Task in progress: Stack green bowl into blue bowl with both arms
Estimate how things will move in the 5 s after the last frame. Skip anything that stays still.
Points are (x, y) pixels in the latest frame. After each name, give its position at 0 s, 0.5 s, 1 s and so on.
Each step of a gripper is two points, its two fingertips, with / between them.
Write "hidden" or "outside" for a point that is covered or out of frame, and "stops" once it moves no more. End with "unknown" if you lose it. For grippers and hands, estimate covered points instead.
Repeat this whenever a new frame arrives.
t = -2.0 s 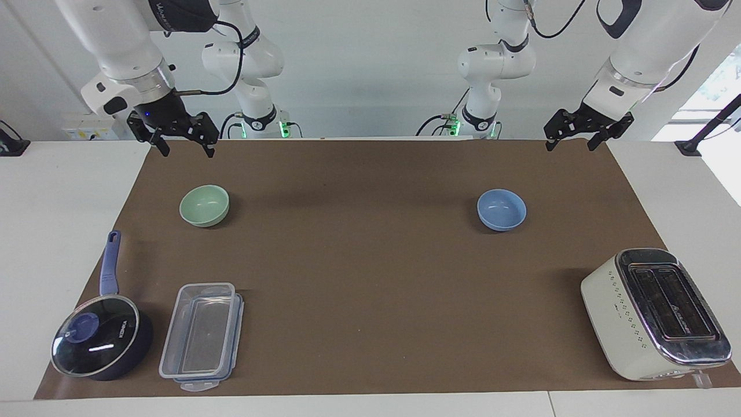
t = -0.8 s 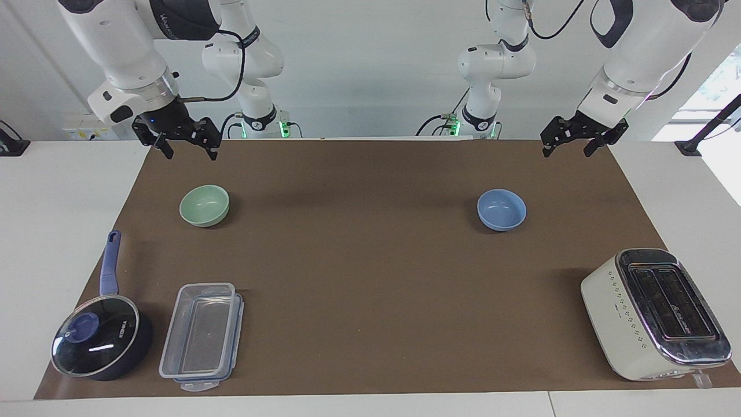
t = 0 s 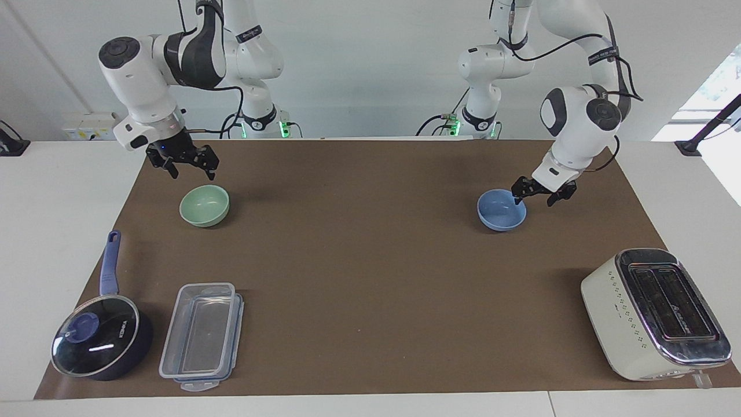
green bowl: (204, 206) (204, 206) (204, 206) (204, 203) (203, 198) (213, 191) (247, 182) (295, 174) (326, 176) (351, 183) (367, 192)
blue bowl: (501, 210) (501, 210) (501, 210) (501, 210) (486, 201) (446, 200) (390, 200) (364, 206) stops
robot's left gripper: (518, 202)/(547, 203) (513, 204)/(540, 206) (511, 200)/(536, 203) (510, 200)/(529, 202) (516, 201)/(517, 201) (493, 196)/(495, 196) (396, 190)/(397, 189) (384, 203)/(385, 203) (383, 203)/(399, 200) (470, 194)/(498, 190) (517, 194)/(549, 190)
robot's right gripper: (177, 177)/(211, 179) (171, 191)/(203, 191) (168, 203)/(197, 203) (179, 205)/(190, 205) (179, 199)/(180, 199) (186, 196)/(187, 195) (220, 183)/(222, 183) (270, 174)/(271, 174) (299, 176)/(300, 176) (329, 186)/(331, 186) (344, 197)/(346, 197)

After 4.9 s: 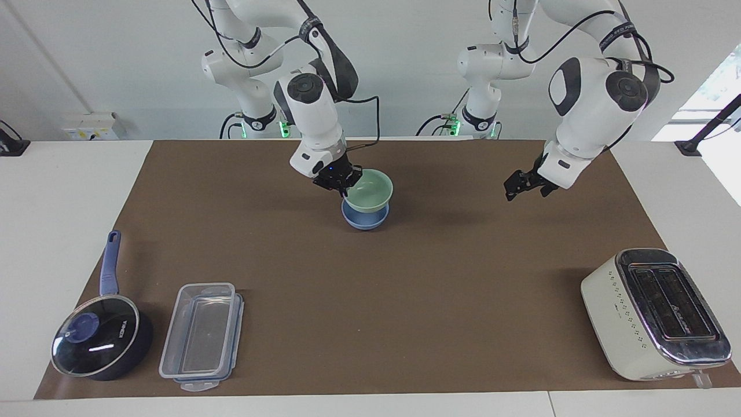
robot's left gripper: (512, 197)/(544, 193) (532, 166)/(567, 163) (537, 144)/(573, 141) (543, 152)/(579, 149) (544, 152)/(580, 149) (542, 152)/(579, 149) (546, 151)/(583, 148) (552, 154)/(589, 151) stops
robot's right gripper: (344, 196)/(345, 196) (342, 201)/(343, 201) (344, 201)/(345, 201) (344, 201)/(346, 201) (343, 202)/(344, 202) (345, 205)/(346, 205) (344, 205)/(345, 205) (324, 205)/(349, 201) (252, 194)/(286, 193) (202, 182)/(239, 185) (178, 170)/(217, 173)

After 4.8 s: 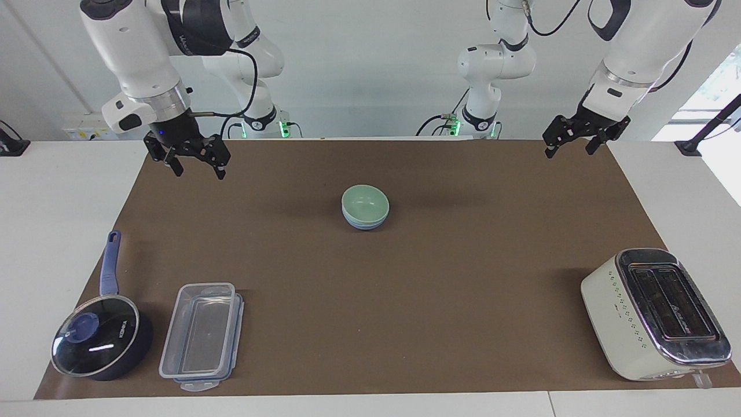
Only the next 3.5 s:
robot's right gripper: (182, 174)/(221, 177) (172, 159)/(214, 161) (175, 161)/(218, 162) (172, 162)/(215, 163) (170, 164)/(213, 165) (160, 160)/(202, 163) stops

